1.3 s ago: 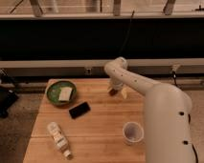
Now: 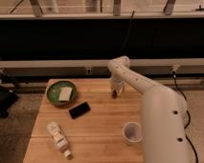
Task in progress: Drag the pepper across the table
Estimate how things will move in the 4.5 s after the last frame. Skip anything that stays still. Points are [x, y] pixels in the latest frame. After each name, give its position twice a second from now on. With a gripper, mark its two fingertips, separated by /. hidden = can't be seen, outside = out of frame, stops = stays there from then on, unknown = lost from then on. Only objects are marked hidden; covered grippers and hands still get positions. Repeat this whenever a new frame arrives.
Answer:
small dark red pepper: [114, 94] [113, 96] [111, 99] [109, 102] [107, 104] [105, 107] [102, 110] [101, 112] [100, 114] [98, 116]
robot's right gripper: [115, 96]/[114, 95] [114, 98]/[114, 97] [112, 101]/[111, 100] [109, 103]/[108, 103] [107, 106]/[106, 106] [104, 108]/[103, 108] [102, 110]/[101, 109] [101, 113]/[99, 112] [99, 116]/[98, 115] [98, 118]/[97, 117]

